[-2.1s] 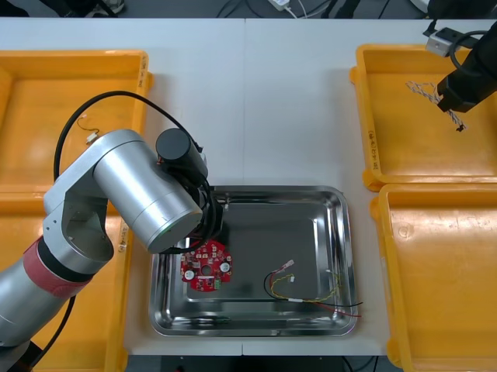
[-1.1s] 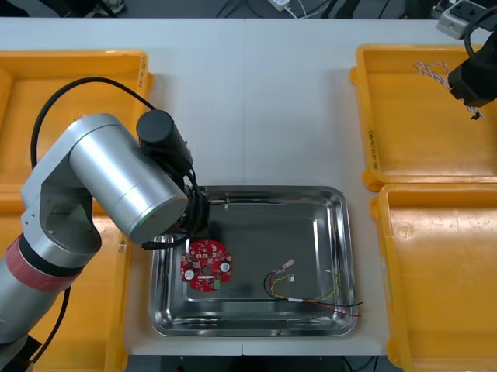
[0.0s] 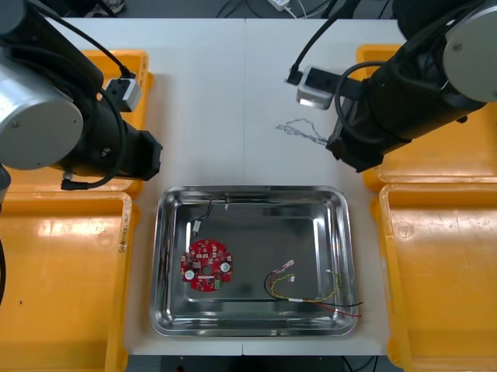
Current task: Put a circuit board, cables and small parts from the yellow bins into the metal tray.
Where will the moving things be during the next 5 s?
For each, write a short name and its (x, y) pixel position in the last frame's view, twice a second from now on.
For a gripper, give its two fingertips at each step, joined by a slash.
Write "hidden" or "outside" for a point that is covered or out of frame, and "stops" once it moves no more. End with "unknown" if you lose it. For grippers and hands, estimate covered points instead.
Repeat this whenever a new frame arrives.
blue and white twisted cable: (314, 137) (295, 183) (291, 204) (292, 215) stops
robot's left gripper: (156, 167)/(128, 164) (118, 165)/(91, 160) (99, 158)/(78, 146) (94, 155)/(77, 140) (99, 147)/(83, 133) (105, 146)/(89, 133) (104, 146)/(88, 133) (98, 141)/(95, 138) (95, 147)/(91, 144) (77, 143)/(73, 139) (82, 136)/(78, 131)
robot's right gripper: (328, 149)/(328, 149) (305, 195)/(305, 195) (303, 205)/(303, 205) (299, 218)/(299, 218) (299, 222)/(298, 219) (300, 232)/(299, 207) (318, 231)/(319, 205) (336, 185)/(352, 163) (375, 151)/(401, 139) (436, 145)/(468, 141) (470, 149)/outside

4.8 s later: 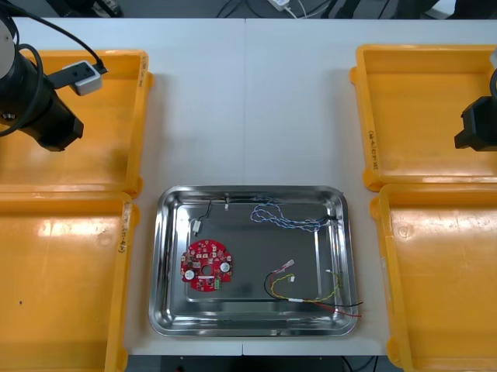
robot's left gripper: (74, 136)/(71, 132) (107, 123)/(101, 120) (158, 142)/(152, 139) (193, 178)/(187, 176) (205, 212)/(199, 212) (221, 213)/(215, 212) (219, 215)/(213, 214) (229, 215)/(204, 214) (218, 207)/(191, 208) (190, 172)/(162, 175) (147, 148)/(119, 149)
robot's right gripper: (458, 144)/(492, 144) (480, 158)/outside (481, 153)/outside (477, 170)/outside (476, 174)/outside stops

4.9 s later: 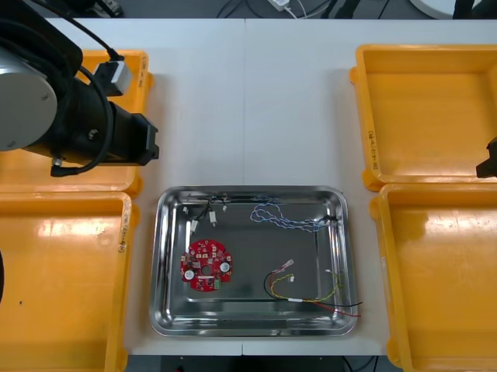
robot's left gripper: (156, 153)/(128, 153) (105, 147)/(76, 148) (61, 163)/(30, 163) (35, 184)/(4, 183) (17, 199)/outside stops

